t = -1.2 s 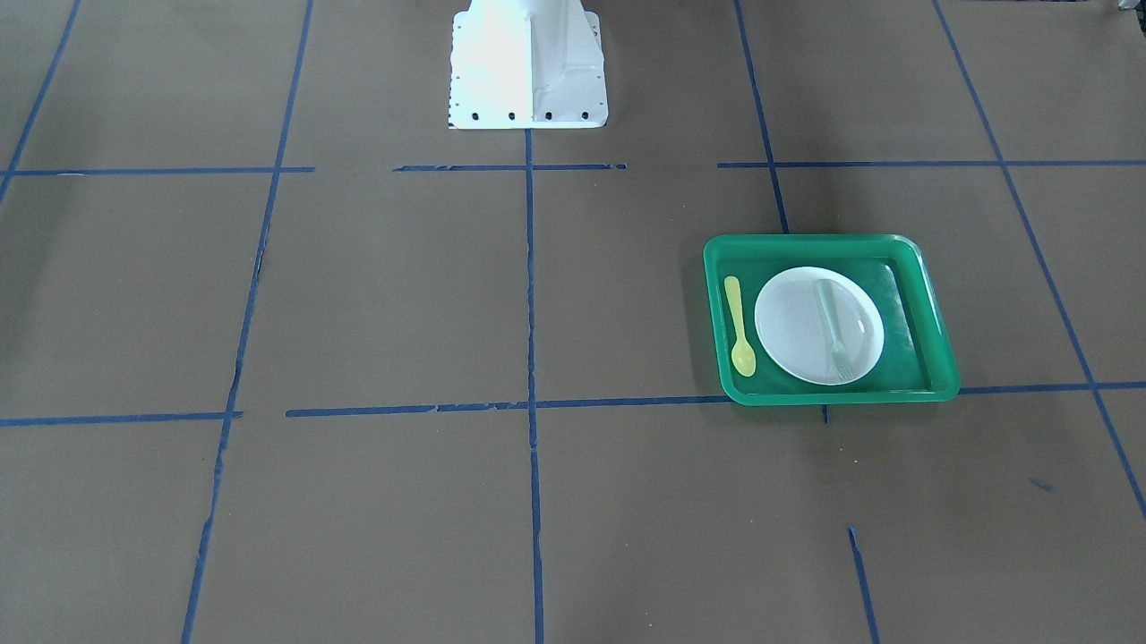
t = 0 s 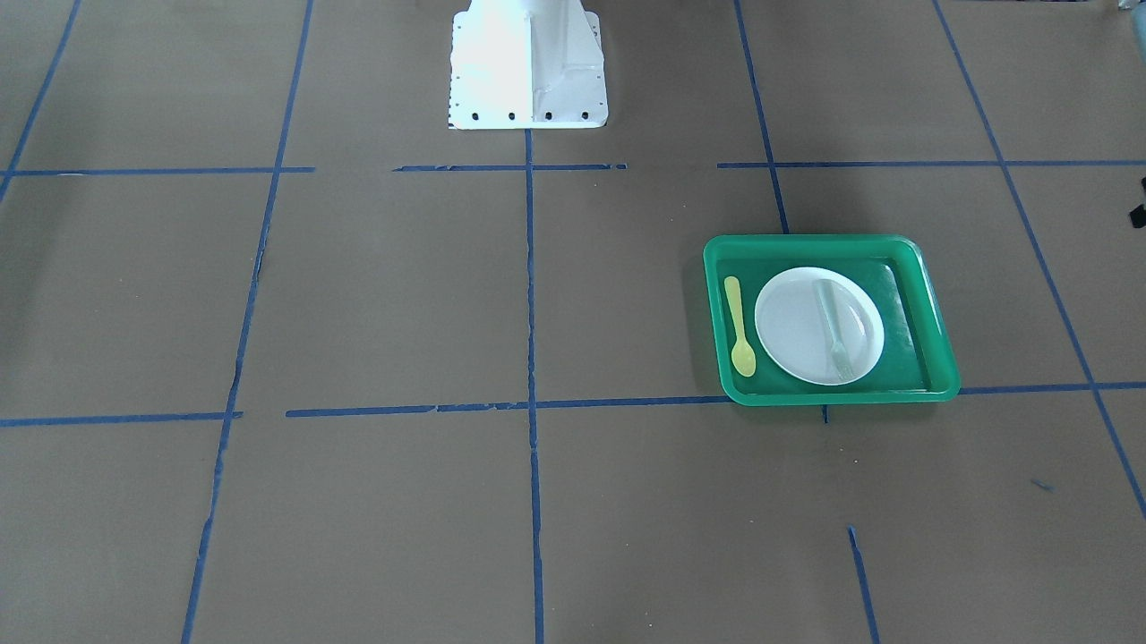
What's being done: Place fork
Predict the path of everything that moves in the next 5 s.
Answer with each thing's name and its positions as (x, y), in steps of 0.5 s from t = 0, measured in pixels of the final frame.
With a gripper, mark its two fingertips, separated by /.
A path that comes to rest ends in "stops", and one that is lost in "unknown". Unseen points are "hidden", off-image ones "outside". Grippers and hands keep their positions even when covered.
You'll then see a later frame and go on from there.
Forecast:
pale green plastic fork: (833, 327) (833, 327) (833, 327) (833, 327) (833, 327) (833, 328) (842, 329) (879, 325) (922, 313) (914, 317) (907, 321)
robot's left gripper: outside/(1125, 225) (1019, 276)/(952, 263) (907, 303)/(847, 297) (863, 316)/(812, 312) (841, 320)/(804, 318) (836, 321)/(809, 319) (834, 322)/(822, 321) (887, 315)/(875, 314) (918, 305)/(906, 304) (908, 312)/(896, 311) (914, 314)/(886, 312)

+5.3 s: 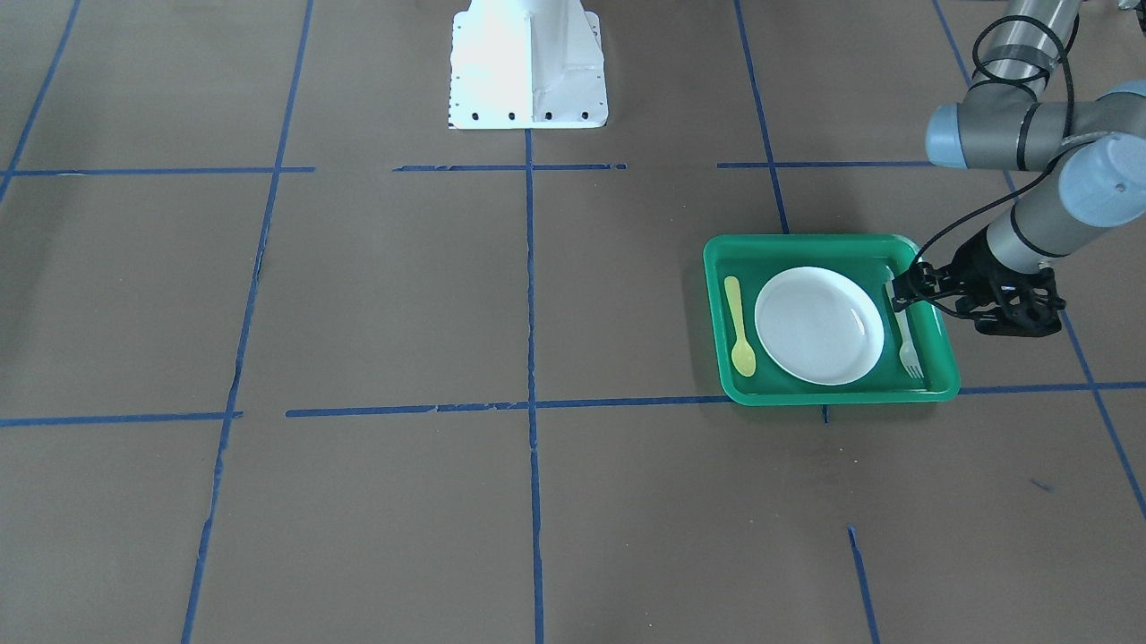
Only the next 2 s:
robot's left gripper: (949, 312)/(893, 308) (1099, 305)/(1033, 293) outside outside outside

